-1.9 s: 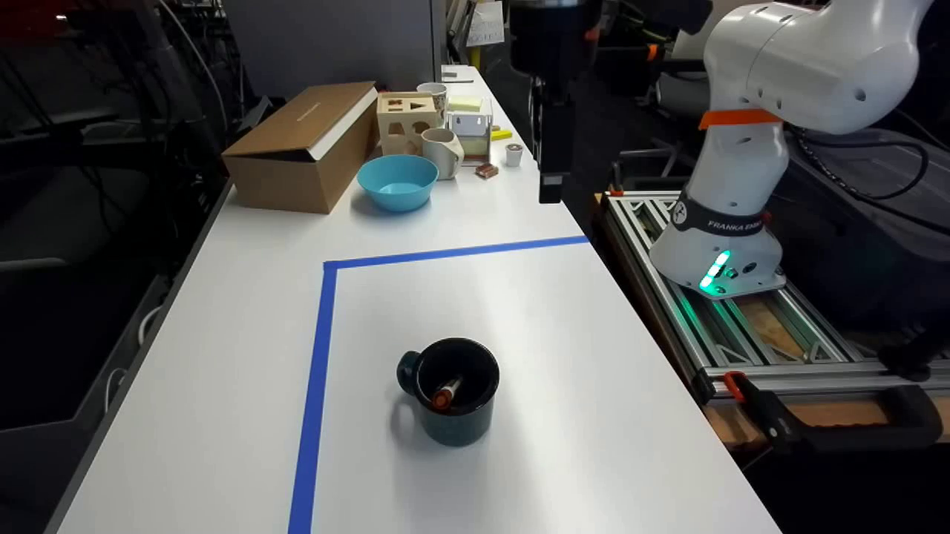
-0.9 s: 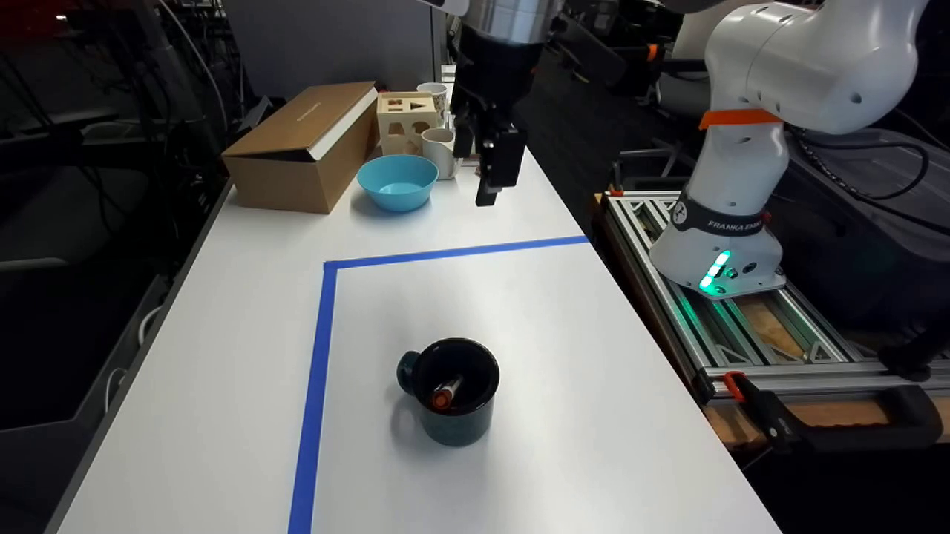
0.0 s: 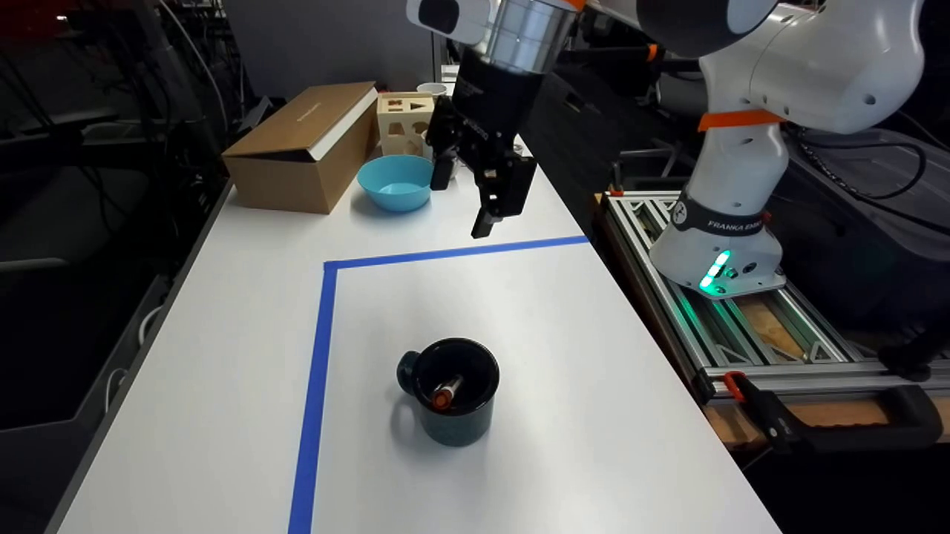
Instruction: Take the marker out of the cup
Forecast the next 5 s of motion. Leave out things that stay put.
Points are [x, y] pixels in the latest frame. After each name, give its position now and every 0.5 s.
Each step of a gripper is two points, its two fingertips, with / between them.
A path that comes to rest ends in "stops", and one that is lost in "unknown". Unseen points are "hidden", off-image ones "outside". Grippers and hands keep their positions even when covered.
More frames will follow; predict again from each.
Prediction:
gripper: [438, 191]/[477, 235] [428, 227]/[487, 266] [440, 270]/[511, 297] [442, 294]/[513, 314] [418, 314]/[490, 333] [415, 356]/[479, 371] [430, 380]/[482, 391] [436, 384]/[479, 393] [437, 381]/[475, 390] [433, 388]/[460, 394] [435, 400]/[458, 404]

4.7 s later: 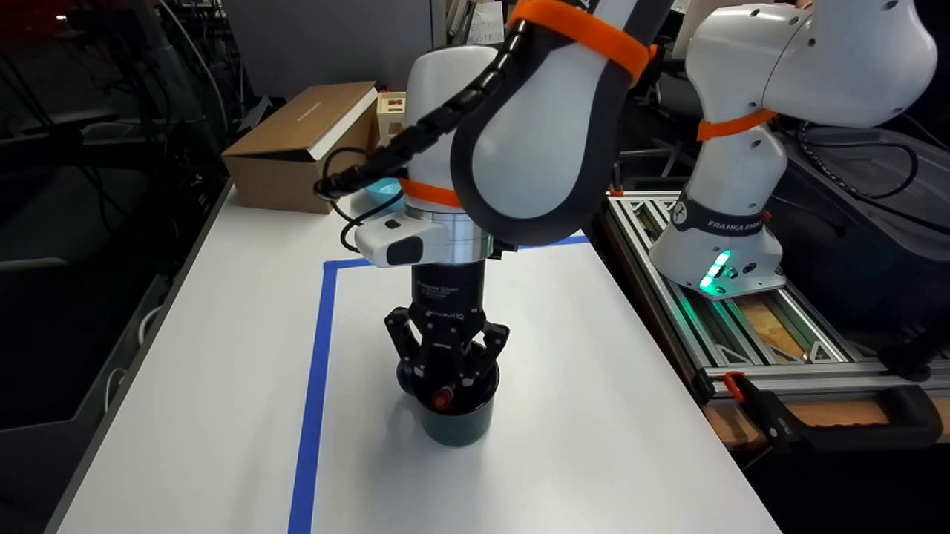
brown-capped marker: [448, 393] [446, 389] [448, 378] [451, 355] [459, 310] [468, 282] [465, 279] [466, 290] [462, 299] [458, 310] [457, 313]
gripper: [432, 393]/[461, 399] [438, 402]/[453, 405] [443, 389]/[458, 392] [443, 367]/[459, 372] [445, 319]/[458, 326] [457, 287]/[466, 294] [454, 283]/[461, 290] [456, 293]/[462, 300] [451, 304]/[456, 310] [446, 304]/[461, 322] [458, 302]/[491, 331]

